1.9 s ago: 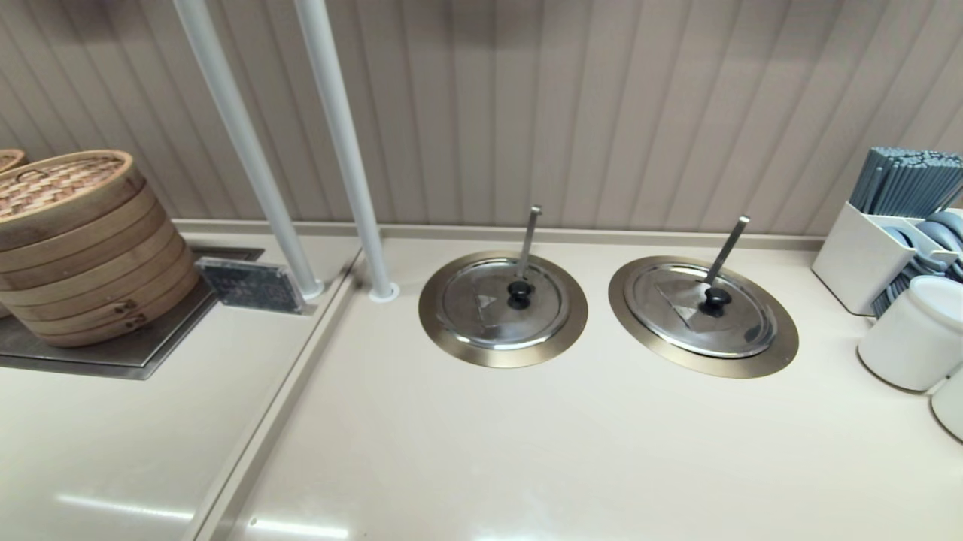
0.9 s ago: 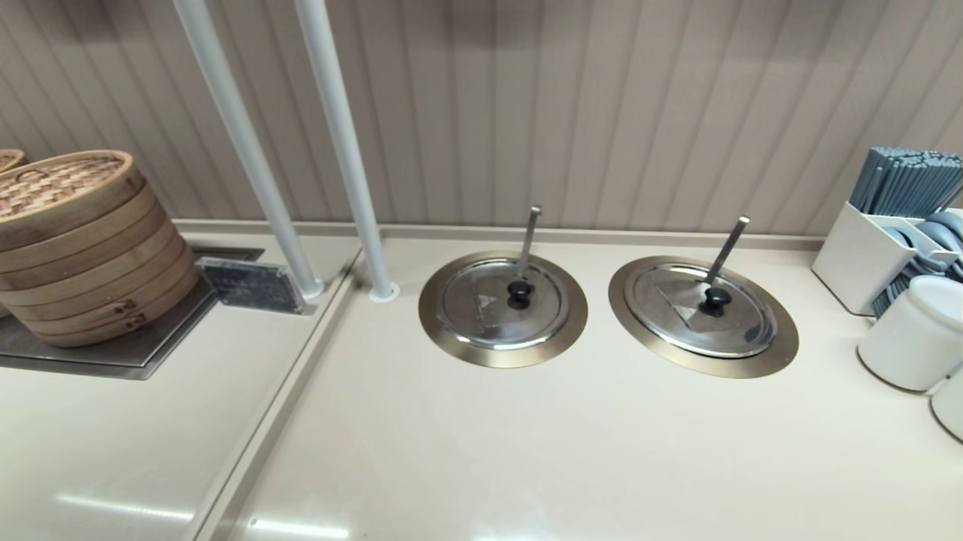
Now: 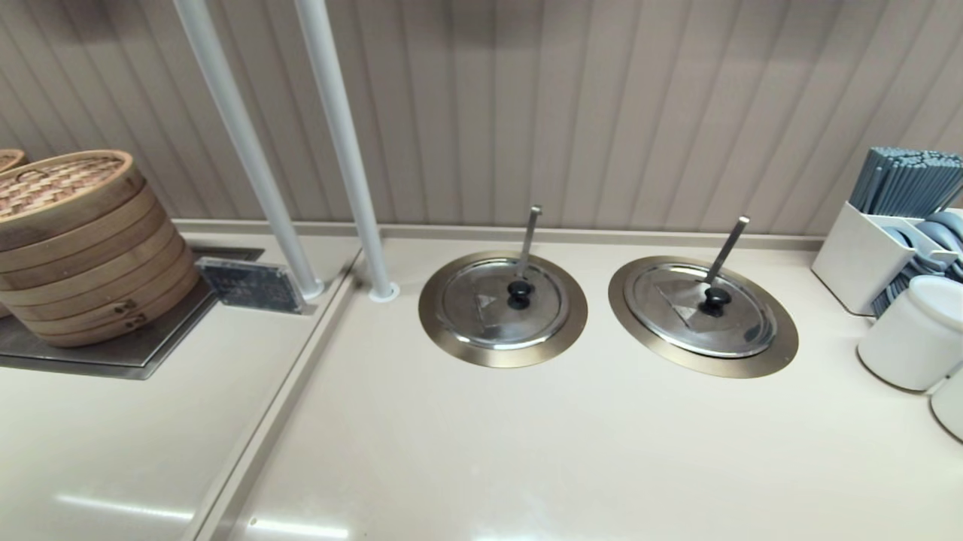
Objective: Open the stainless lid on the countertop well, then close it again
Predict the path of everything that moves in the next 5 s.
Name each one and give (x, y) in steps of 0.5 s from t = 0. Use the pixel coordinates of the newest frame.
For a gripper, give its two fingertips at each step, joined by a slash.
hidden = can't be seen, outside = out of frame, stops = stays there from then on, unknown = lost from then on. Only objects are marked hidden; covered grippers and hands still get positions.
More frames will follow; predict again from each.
robot's right gripper: outside (952, 325)/(954, 325) (842, 231)/(844, 231) (779, 242)/(780, 242) (760, 240)/(761, 240) (754, 250)/(755, 251) (752, 250)/(754, 250) (736, 277)/(764, 279) (715, 255)/(762, 257) (698, 277)/(744, 280) (694, 285)/(738, 289)

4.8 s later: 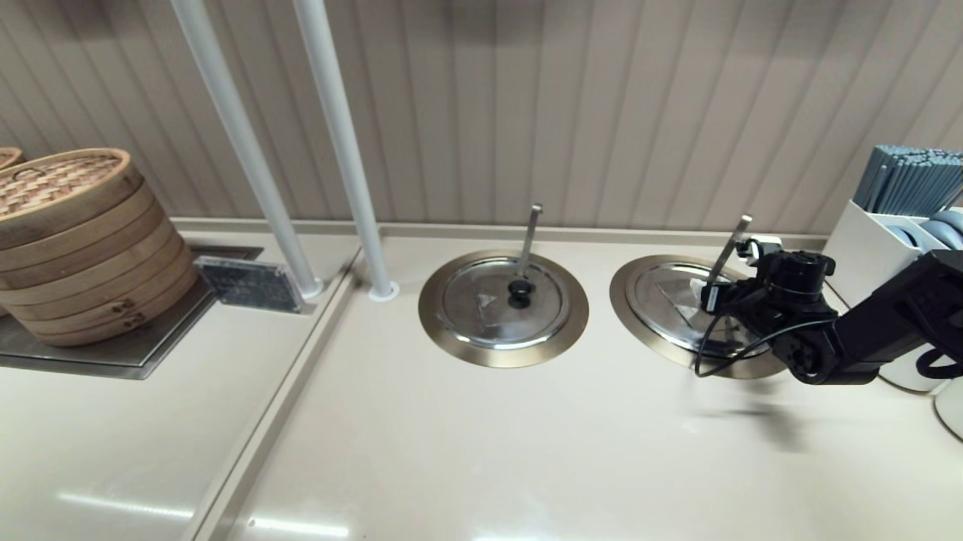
hinged stainless lid with black knob: (710, 307) (710, 307) (710, 307) (710, 307) (709, 305) (706, 300) (697, 295) (682, 293) (666, 293) (660, 294) (658, 295)
robot's right gripper: (696, 283)/(741, 286) (690, 286)/(733, 290) (686, 294)/(728, 298) (684, 292)/(726, 297) (680, 283)/(723, 289) (675, 276)/(718, 280) (663, 270)/(708, 274) (641, 279)/(687, 281) (626, 295)/(673, 295) (618, 283)/(667, 282) (682, 234)/(735, 237)

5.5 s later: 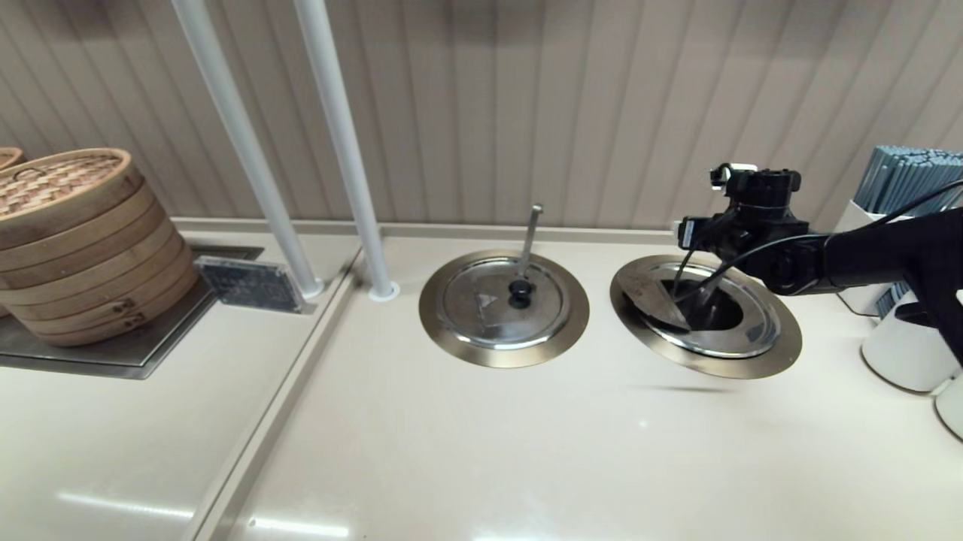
long-handled steel ladle: (724, 266) (724, 266) (724, 274) (719, 284) (711, 286) (710, 281) (712, 273) (718, 264) (725, 254) (733, 260) (722, 256)
robot's right gripper: (681, 225)/(727, 229) (699, 243)/(746, 247) (715, 250)/(762, 255) (708, 264)/(751, 269) (705, 262)/(738, 266) (723, 258)/(724, 259) (723, 249)/(725, 249) (724, 225)/(725, 225) (726, 228)/(728, 228) (739, 236)/(741, 236) (711, 233)/(713, 233)

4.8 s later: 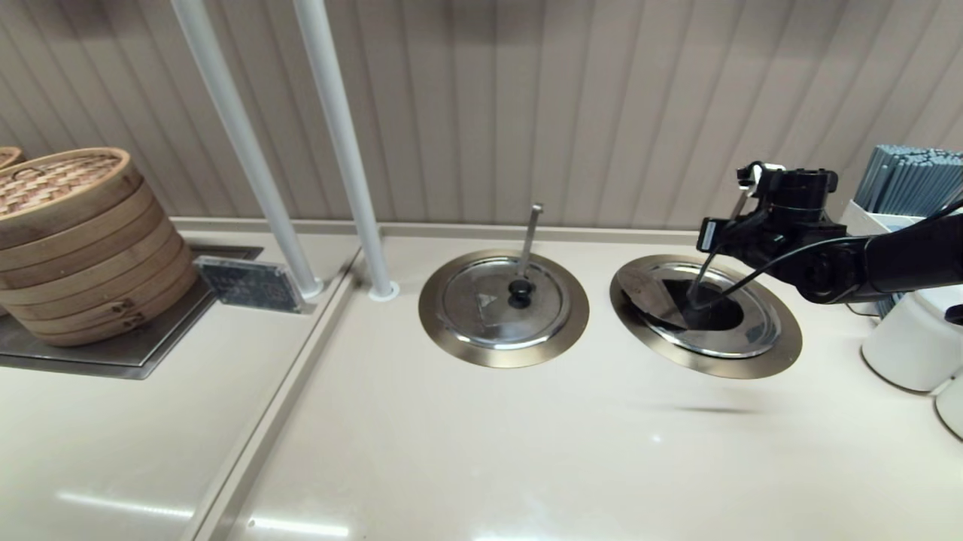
long-handled steel ladle: (713, 252) (736, 261) (712, 259) (715, 265) (710, 256) (727, 268) (710, 257) (724, 263) (729, 267) (716, 273) (715, 269)
robot's right gripper: (715, 229)/(716, 230) (729, 241)/(731, 241) (713, 232)/(714, 232) (723, 250)/(725, 249) (711, 229)/(712, 229) (723, 244)/(724, 244) (716, 229)/(717, 229) (726, 237)/(728, 237) (730, 245)/(731, 245) (722, 250)/(724, 250) (715, 241)/(745, 245)

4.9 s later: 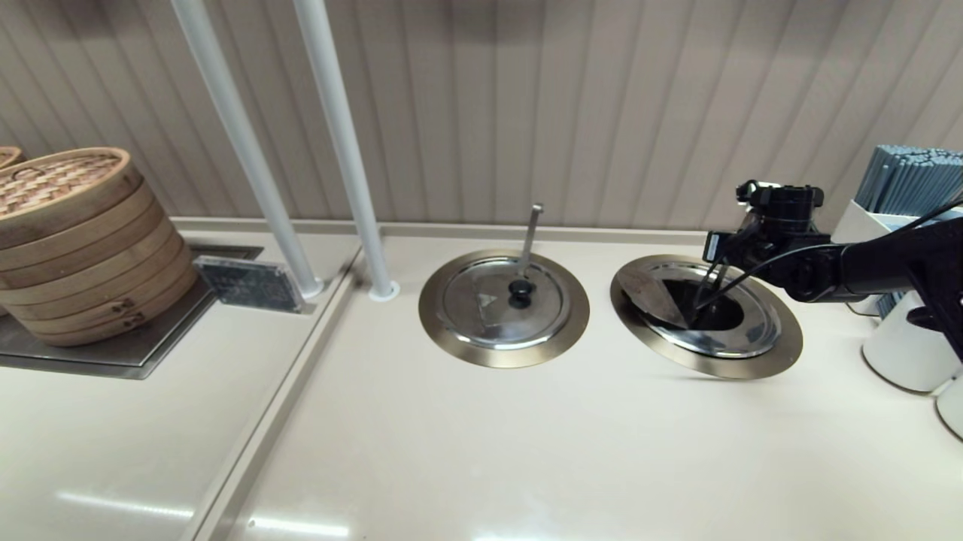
robot's right gripper: (714, 243)/(739, 246) (711, 238)/(759, 244) (696, 237)/(755, 242) (668, 263)/(735, 249) (627, 317)/(689, 278) (615, 322)/(673, 284) (626, 321)/(681, 287) (629, 309)/(686, 276) (637, 302)/(695, 270) (648, 292)/(708, 261) (676, 269)/(741, 239)

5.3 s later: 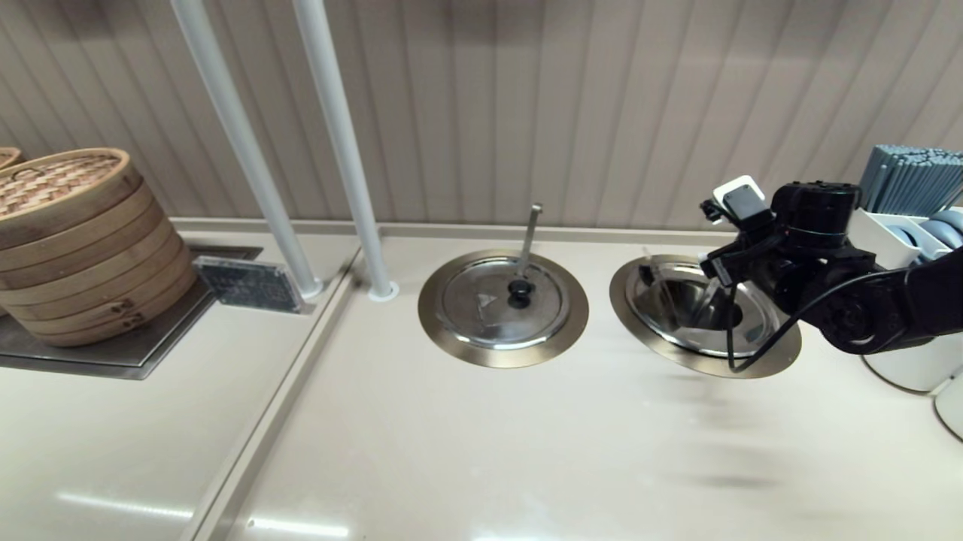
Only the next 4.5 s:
hinged stainless lid with black knob: (662, 290) (652, 293) (652, 293) (652, 293) (652, 293) (654, 292) (666, 289) (679, 289) (690, 289) (699, 290)
robot's right gripper: (703, 254)/(774, 223) (695, 256)/(766, 223) (630, 298)/(689, 262) (614, 321)/(668, 284) (624, 320)/(677, 284) (640, 303)/(695, 270) (659, 287)/(718, 254) (678, 278)/(740, 244) (706, 276)/(770, 241) (723, 274)/(788, 240)

